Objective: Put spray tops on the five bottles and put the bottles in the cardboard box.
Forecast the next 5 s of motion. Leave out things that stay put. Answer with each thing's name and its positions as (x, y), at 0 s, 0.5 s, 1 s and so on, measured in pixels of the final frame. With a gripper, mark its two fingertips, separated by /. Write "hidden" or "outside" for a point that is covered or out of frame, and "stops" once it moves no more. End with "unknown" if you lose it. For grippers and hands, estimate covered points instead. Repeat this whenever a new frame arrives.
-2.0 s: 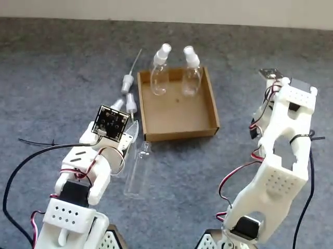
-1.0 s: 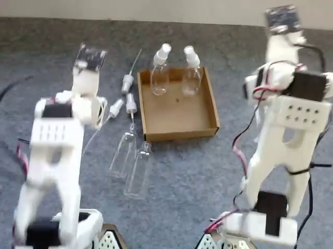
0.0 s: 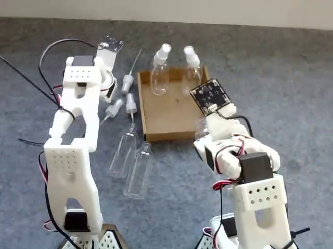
clear plastic bottle: (205, 133) (205, 133) (204, 133) (187, 126) (171, 126) (176, 140) stops
white spray top with tube: (108, 118) (107, 120) (106, 120) hidden (98, 75) (168, 66) (181, 72) (175, 65) (171, 61) (177, 63) (182, 79)
left gripper: (94, 104)/(113, 108) (101, 104)/(120, 108) (109, 105)/(119, 109) (82, 74)/(93, 78) (91, 50)/(114, 54) (168, 38)/(188, 48) (183, 45)/(200, 54) (177, 38)/(193, 46) (172, 34)/(189, 42) (178, 35)/(195, 44) (185, 57)/(198, 64)
right gripper: (197, 140)/(217, 130) (197, 140)/(217, 130) (196, 140)/(216, 130) (176, 131)/(198, 119) (156, 123)/(178, 112) (160, 135)/(183, 121) stops

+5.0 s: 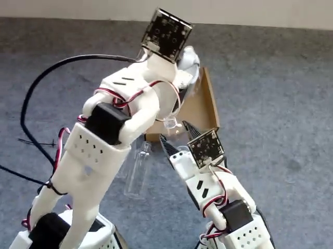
clear plastic bottle: (176, 140) (176, 141) (177, 141) (177, 141) (181, 136) (184, 121) (160, 91) (140, 98) (145, 100) (155, 91) (157, 92)
white spray top with tube: (182, 79) (174, 104) (171, 118) (170, 120) (174, 114) (178, 97) (151, 67) (130, 73) (136, 76) (150, 69) (154, 70)
left gripper: (185, 57)/(198, 64) (172, 87)/(186, 93) (155, 93)/(180, 102) (139, 82)/(174, 94) (126, 86)/(150, 93) (93, 91)/(116, 94) (95, 119)/(117, 122) (110, 126)/(139, 127) (114, 121)/(140, 125) (91, 114)/(114, 115) (87, 113)/(109, 113)
right gripper: (160, 134)/(183, 121) (159, 136)/(182, 122) (159, 136)/(182, 121) (160, 134)/(183, 121) (164, 129)/(187, 117) (167, 111)/(192, 101) (144, 85)/(168, 76) (124, 95)/(148, 85) (128, 95)/(152, 86) (140, 84)/(163, 77) (143, 82)/(166, 76)

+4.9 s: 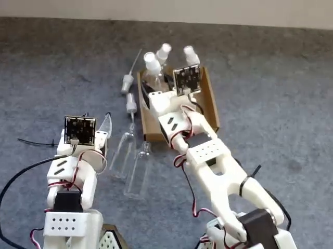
clear plastic bottle: (157, 91) (158, 94) (158, 96) (158, 97) (155, 104) stops
white spray top with tube: (153, 70) (156, 74) (156, 77) (156, 78) (150, 88) (152, 86) stops
clear plastic bottle: (138, 171) (138, 171) (138, 171) (138, 171) (138, 171) (138, 171) (138, 171) (138, 171) (147, 177) (157, 185) hidden
right gripper: (142, 81)/(165, 75) (146, 85)/(168, 79) (145, 87)/(167, 81) (146, 88)/(169, 82) (140, 94)/(169, 86) (141, 92)/(169, 84) (142, 77)/(169, 70) (133, 126)/(156, 118) (137, 155)/(157, 147) (145, 174)/(161, 167) (227, 166)/(244, 165)

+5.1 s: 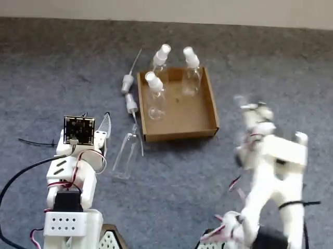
clear plastic bottle: hidden hidden hidden hidden (270, 160) hidden hidden (260, 149) (262, 149) (263, 148) (263, 146)
right gripper: (247, 163)/(264, 163) (271, 160)/(287, 163) (269, 158)/(285, 162) (267, 152)/(284, 155) (263, 147)/(285, 148) (258, 135)/(280, 137) (255, 140)/(278, 140) (255, 143)/(276, 143) (255, 144)/(275, 144) stops

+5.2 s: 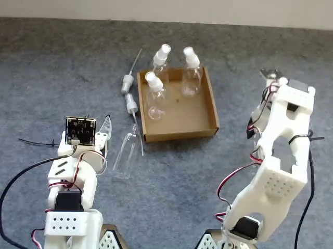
clear plastic bottle: (264, 145) hidden (268, 147) (270, 150) (272, 154) (272, 154) (269, 144) (265, 130) (186, 119) (180, 133) (174, 145)
white spray top with tube: (134, 115) (134, 115) (134, 115) (134, 115) (135, 115) (130, 118) (112, 95) (85, 61) (76, 102) (98, 108) (134, 95)
clear plastic bottle: (127, 153) (127, 153) (127, 153) (127, 153) (127, 153) (126, 153) (123, 151) (121, 150) stops
left gripper: (87, 115)/(109, 115) (81, 116)/(105, 117) (78, 102)/(99, 102) (94, 100)/(114, 100) (114, 102)/(133, 102) (121, 102)/(132, 103) (98, 74)/(111, 73) (65, 31)/(81, 28) (57, 68)/(79, 65) (84, 79)/(108, 79) (126, 65)/(149, 68)
right gripper: (257, 142)/(273, 144) (254, 130)/(271, 131) (252, 134)/(269, 131) (256, 140)/(272, 136) (261, 145)/(276, 141) (261, 145)/(277, 141) (257, 137)/(274, 132) (252, 125)/(270, 119) (192, 122)/(213, 108) (167, 136)/(189, 121) (161, 144)/(182, 129)

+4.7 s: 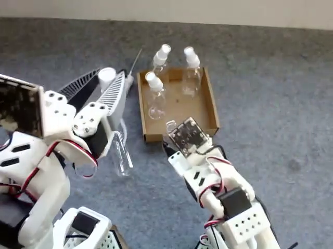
clear plastic bottle: (176, 143) (173, 147) (171, 149) (171, 150) (172, 150) (172, 150) (174, 150) (174, 150) (174, 150) (174, 150) (189, 136)
white spray top with tube: (112, 99) (148, 93) (170, 92) (171, 97) (173, 103) (173, 114) (172, 124) (175, 121) (175, 125) (175, 125) (194, 114)
left gripper: (101, 68)/(124, 71) (143, 62)/(165, 67) (168, 62)/(189, 68) (171, 69)/(189, 75) (173, 76)/(190, 83) (172, 90)/(188, 97) (164, 103)/(185, 114) (155, 90)/(192, 106) (153, 93)/(181, 106) (153, 94)/(177, 103) (135, 95)/(160, 105)
right gripper: (163, 143)/(184, 128) (160, 145)/(181, 129) (159, 147)/(180, 129) (159, 147)/(180, 129) (159, 148)/(180, 130) (160, 148)/(181, 129) (162, 149)/(183, 129) (163, 145)/(185, 128) (162, 144)/(184, 129) (162, 143)/(184, 129) (179, 133)/(207, 122)

